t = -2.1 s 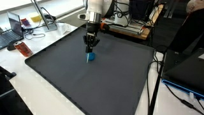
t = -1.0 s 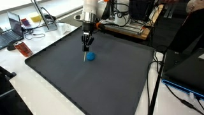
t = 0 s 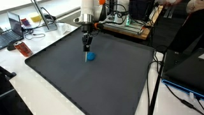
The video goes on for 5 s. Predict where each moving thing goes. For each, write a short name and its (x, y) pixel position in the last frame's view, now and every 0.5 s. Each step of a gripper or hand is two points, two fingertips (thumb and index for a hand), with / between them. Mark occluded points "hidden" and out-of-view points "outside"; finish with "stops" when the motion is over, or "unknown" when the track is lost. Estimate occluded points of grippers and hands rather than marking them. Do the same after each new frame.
thin wooden stick: (86, 56) (84, 59) (83, 61) (83, 61) (82, 62) (82, 62) (82, 61) (84, 57) (87, 49) (93, 46) (91, 44)
human hand: (169, 1)/(166, 4) (170, 2)/(165, 7) (170, 3)/(164, 10) (170, 3)/(165, 8) (170, 2)/(165, 7) (170, 1)/(166, 5) outside outside outside outside outside
gripper: (87, 51)/(88, 51) (86, 53)/(86, 53) (84, 56)/(84, 56) (84, 57)/(84, 57) (83, 57)/(83, 58) (82, 57)/(83, 57) (82, 56)/(82, 57) (83, 50)/(83, 51) (86, 43)/(87, 44) (93, 40)/(94, 41) (91, 38)/(92, 39)

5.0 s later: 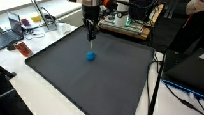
blue dough ball: (91, 56) (91, 56) (91, 56) (91, 57) (91, 57) (90, 55) (91, 53) (93, 50) (92, 49) (91, 48) (94, 49)
thin wooden stick: (91, 44) (89, 47) (89, 50) (90, 53) (90, 53) (89, 51) (90, 47) (92, 44) (91, 43) (91, 42) (94, 43)
gripper: (91, 38)/(92, 39) (89, 42)/(90, 43) (88, 44)/(89, 46) (89, 48)/(90, 49) (89, 48)/(90, 49) (89, 45)/(90, 47) (88, 41)/(90, 42) (90, 37)/(92, 38) (90, 37)/(92, 38) (90, 37)/(91, 38) (93, 37)/(94, 38)

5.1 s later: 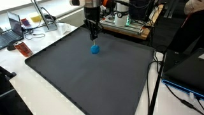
blue dough ball: (95, 49) (94, 54) stops
thin wooden stick: (94, 43) (95, 44) (95, 44) (93, 44) (88, 44) (84, 47) (84, 50) (84, 51) (83, 52) (82, 54) (84, 55)
human hand: outside outside outside outside outside (168, 1)/(164, 6) (165, 2)/(161, 9) (160, 2)/(158, 9) (159, 2)/(157, 8) (160, 2)/(157, 8) (162, 2)/(159, 8)
gripper: (93, 37)/(94, 38) (94, 38)/(95, 39) (94, 38)/(95, 39) (92, 38)/(94, 38) (87, 38)/(88, 39) (82, 41)/(82, 42) (81, 45)/(82, 45) (81, 47)/(82, 48) (79, 47)/(79, 48) (80, 49)/(80, 50) (82, 51)/(82, 51)

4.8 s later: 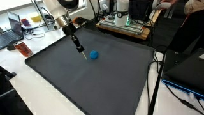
thin wooden stick: (84, 55) (85, 56) (85, 57) (86, 57) (88, 56) (90, 54) (89, 52) (91, 48) (91, 45) (87, 47) (87, 48)
gripper: (82, 50)/(82, 51) (83, 52)/(83, 52) (83, 52)/(83, 52) (84, 52)/(84, 52) (87, 51)/(88, 51) (89, 48)/(89, 48) (88, 46)/(89, 47) (90, 42)/(91, 43) (91, 39)/(92, 40) (87, 42)/(88, 44) (84, 43)/(85, 45)

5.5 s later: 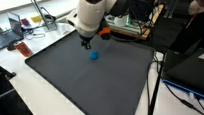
thin wooden stick: (87, 49) (91, 51) hidden hidden hidden hidden (81, 51) (85, 45) (92, 43) hidden hidden
gripper: (84, 43)/(84, 45) (86, 43)/(86, 45) (87, 45)/(87, 47) (87, 47)/(87, 48) (84, 48)/(84, 49) (78, 46)/(79, 47) (78, 44)/(78, 46) (82, 41)/(82, 43) (91, 41)/(92, 43) (99, 43)/(100, 45) (100, 43)/(101, 45)

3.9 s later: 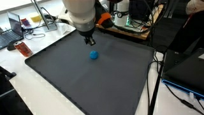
gripper: (88, 41)/(89, 42) (98, 43)/(99, 44) (100, 43)/(101, 45) (102, 45)/(103, 47) (101, 50)/(102, 52) (99, 53)/(100, 54) (97, 53)/(98, 54) (95, 53)/(96, 54) (93, 51)/(93, 53) (90, 50)/(91, 51) (90, 50)/(91, 51)

